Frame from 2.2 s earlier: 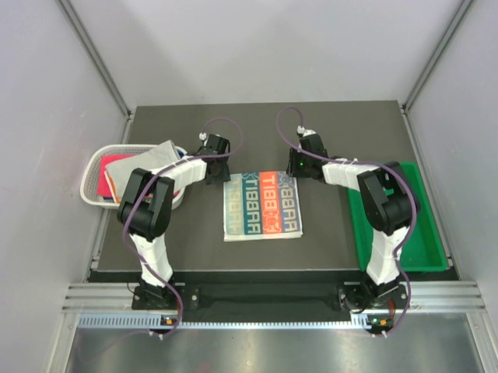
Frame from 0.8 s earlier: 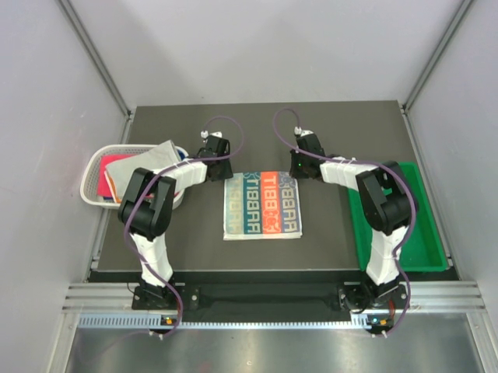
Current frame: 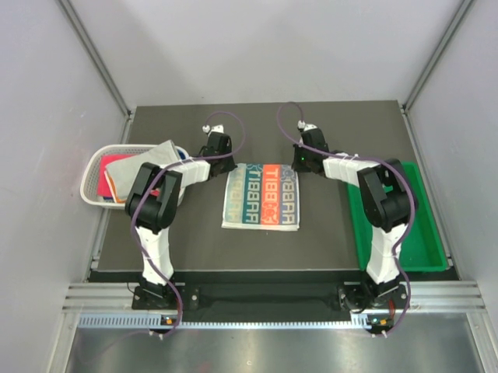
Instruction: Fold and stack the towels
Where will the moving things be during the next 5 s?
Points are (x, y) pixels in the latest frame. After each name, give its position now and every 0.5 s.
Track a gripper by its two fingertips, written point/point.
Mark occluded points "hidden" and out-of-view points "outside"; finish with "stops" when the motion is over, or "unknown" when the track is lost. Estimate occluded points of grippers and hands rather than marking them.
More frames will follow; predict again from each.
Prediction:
striped lettered towel: (261, 197) (263, 185) (263, 193) (262, 197) (262, 199) (262, 199) (262, 200) (263, 201) (265, 203) stops
robot's left gripper: (232, 165)/(232, 165) (232, 151)/(232, 151) (230, 166)/(230, 166) (226, 184)/(226, 184) (226, 186)/(226, 186) (226, 196)/(227, 196) (220, 190)/(223, 190) (234, 202)/(235, 201) (230, 209)/(231, 209) (223, 188)/(236, 185) (226, 208)/(240, 205)
robot's right gripper: (294, 166)/(294, 166) (297, 157)/(297, 157) (299, 174)/(299, 174) (295, 190)/(295, 190) (297, 195)/(297, 195) (296, 203)/(298, 203) (297, 200)/(302, 200) (288, 214)/(292, 214) (289, 215)/(292, 215) (293, 218)/(297, 218) (294, 219)/(298, 219)

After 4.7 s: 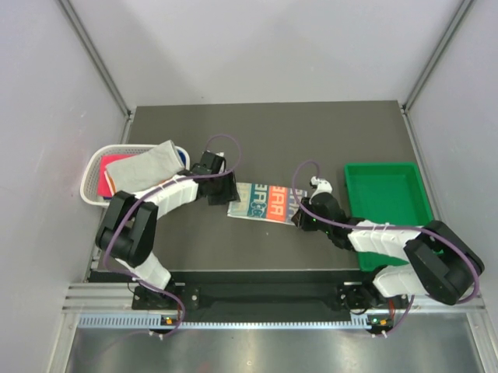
striped lettered towel: (267, 204) (269, 205) (270, 205) (271, 205) (252, 201) (217, 174) (205, 157) (195, 145) (191, 145) (161, 152) (154, 160)
robot's left gripper: (225, 203)/(239, 200) (228, 206)/(242, 203) (232, 201)/(245, 199) (243, 201)/(244, 201) (223, 194)/(223, 194) (198, 154)/(198, 154) (184, 134)/(184, 134) (174, 123)/(175, 123) (170, 123)/(171, 123) (131, 148)/(132, 148) (116, 162)/(117, 162)
robot's right gripper: (293, 218)/(297, 218) (295, 219)/(299, 219) (296, 219)/(299, 219) (295, 220)/(299, 220) (282, 195)/(290, 195) (280, 195)/(287, 195) (279, 197)/(286, 197) (279, 197)/(286, 197) (279, 197)/(286, 197) (278, 197)/(285, 196) (275, 201)/(281, 200)

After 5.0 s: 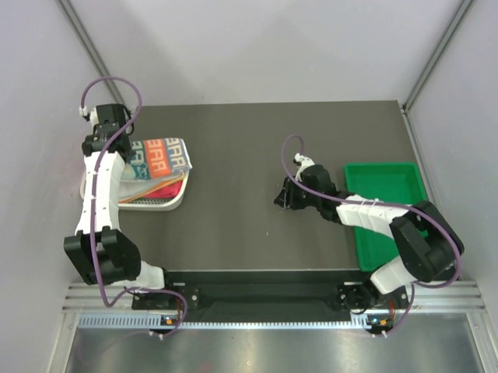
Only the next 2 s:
striped lettered towel: (155, 159) (150, 162) (148, 163) (144, 165) (141, 166)
robot's left gripper: (117, 162)/(117, 162) (111, 173)/(122, 166) (128, 171)/(149, 158) (169, 175)/(191, 168) unknown
robot's right gripper: (275, 201)/(282, 200) (275, 201)/(282, 201) (275, 196)/(288, 195) (282, 181)/(301, 179) unknown

